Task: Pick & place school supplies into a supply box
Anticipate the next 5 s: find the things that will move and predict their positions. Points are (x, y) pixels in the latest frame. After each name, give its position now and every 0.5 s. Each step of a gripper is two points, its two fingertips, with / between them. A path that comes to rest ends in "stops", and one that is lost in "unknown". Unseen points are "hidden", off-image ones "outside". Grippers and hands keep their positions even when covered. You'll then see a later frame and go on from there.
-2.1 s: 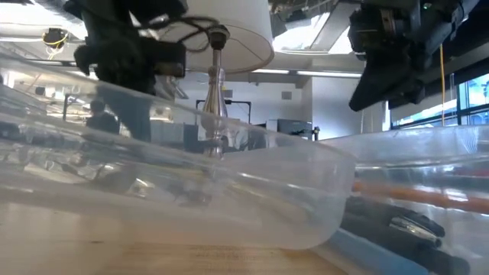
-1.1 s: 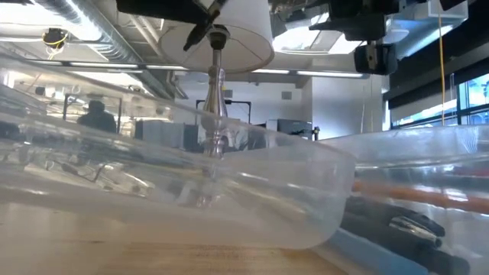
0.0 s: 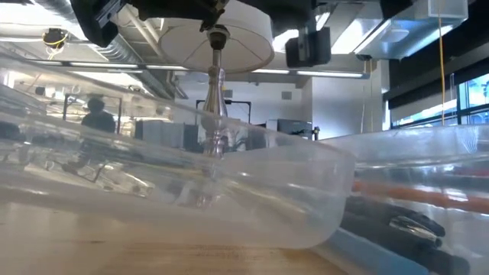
black pen: (215, 11) (202, 6) (201, 5) (228, 21) (309, 82) (386, 165) (404, 186) (405, 190) hidden hidden hidden
clear plastic supply box with lid: (244, 172) (244, 172) (244, 172) (244, 172) (245, 171) (248, 167) (253, 168) (254, 169) (257, 163) stops
robot's left gripper: (217, 10)/(216, 13) outside/(206, 3) outside/(204, 6) outside outside (202, 4)/outside (211, 11)/(211, 1) (210, 12)/(211, 2) (183, 81)/(186, 75) (159, 125)/(164, 125) (156, 135)/(163, 135)
robot's right gripper: outside outside outside outside (335, 64)/(343, 78) (388, 119)/(398, 129) (396, 125)/(406, 135) (393, 121)/(405, 132) (383, 70)/(400, 93) (356, 32)/(367, 54) (362, 43)/(374, 63)

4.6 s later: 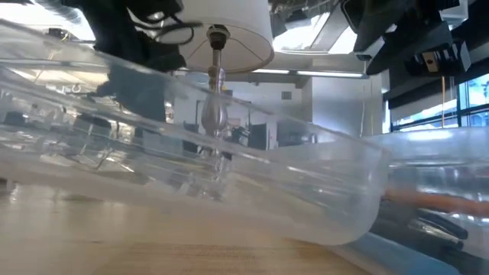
yellow highlighter: hidden hidden hidden hidden hidden hidden hidden hidden (211, 70) (214, 29) (213, 26)
robot's left gripper: (157, 130)/(163, 129) (157, 136)/(163, 135) (152, 138)/(164, 137) (150, 146)/(161, 146) (137, 173)/(146, 174) (135, 183)/(139, 184) (132, 182)/(134, 182) (124, 165)/(126, 162) (198, 54)/(200, 44) (190, 27)/(191, 16) (189, 19)/(192, 9)
robot's right gripper: (359, 37)/(370, 58) (362, 43)/(374, 63) (365, 46)/(376, 66) (365, 46)/(376, 66) (365, 47)/(376, 66) (365, 47)/(376, 67) (366, 48)/(376, 67) outside/(307, 18) outside outside outside

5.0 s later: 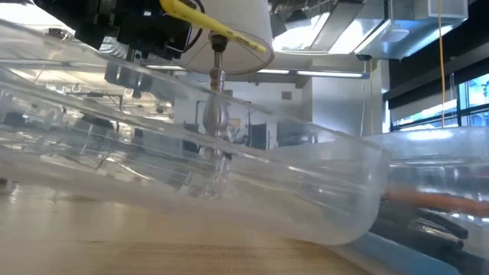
yellow highlighter: (213, 26) (222, 11) (258, 2) (254, 6) (264, 4) (277, 25) (321, 55) (397, 112) (415, 199) (424, 199) (424, 199)
robot's left gripper: (189, 19)/(192, 9) outside outside outside outside (190, 32)/(191, 4) (202, 102)/(207, 88) (211, 90)/(216, 75) (208, 88)/(213, 72) (209, 87)/(212, 73) (191, 116)/(190, 109)
robot's right gripper: outside outside outside outside outside (243, 10)/(241, 11) (338, 40)/(342, 47) (389, 127)/(396, 132) (367, 134)/(381, 144) (383, 87)/(392, 98) (389, 68)/(395, 76)

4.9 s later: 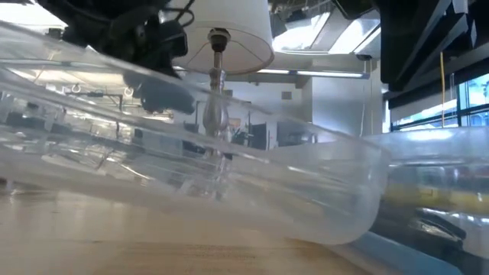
robot's left gripper: (193, 112)/(192, 103) (215, 130)/(208, 131) (213, 175)/(204, 179) (215, 182)/(205, 187) (195, 191)/(193, 192) (197, 189)/(197, 189) (209, 141)/(209, 139) outside outside outside outside
robot's right gripper: (391, 66)/(397, 75) (388, 69)/(394, 77) (398, 67)/(404, 75) (402, 70)/(407, 77) (402, 70)/(407, 77) (378, 71)/(384, 77) (353, 62)/(359, 69) outside outside outside outside

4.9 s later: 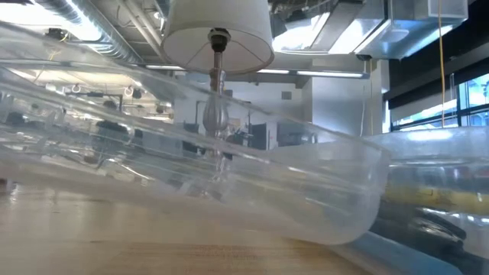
black marker pen: hidden hidden hidden hidden hidden (347, 41) (384, 100) (390, 113) (388, 116) hidden hidden
robot's right gripper: outside outside outside outside outside (371, 26)/(376, 37) (408, 100)/(414, 108) (410, 103)/(418, 113) (410, 103)/(419, 115) (404, 135)/(413, 144) (405, 143)/(415, 152)

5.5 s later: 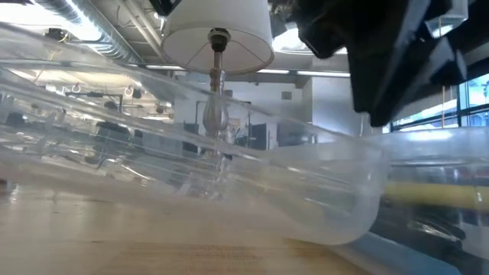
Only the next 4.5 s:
robot's left gripper: outside outside (153, 40)/(152, 26) (153, 40)/(151, 26) (153, 39)/(152, 25) (153, 40)/(151, 26) (155, 41)/(154, 27) (157, 42)/(156, 29) (157, 42)/(156, 29) (144, 46)/(144, 34)
robot's right gripper: (364, 91)/(377, 105) (287, 104)/(301, 115) (246, 112)/(274, 128) (250, 131)/(273, 142) (255, 172)/(278, 179) (281, 191)/(300, 192) (300, 194)/(309, 190) (305, 193)/(308, 190) (304, 189)/(306, 186) (297, 163)/(298, 161)

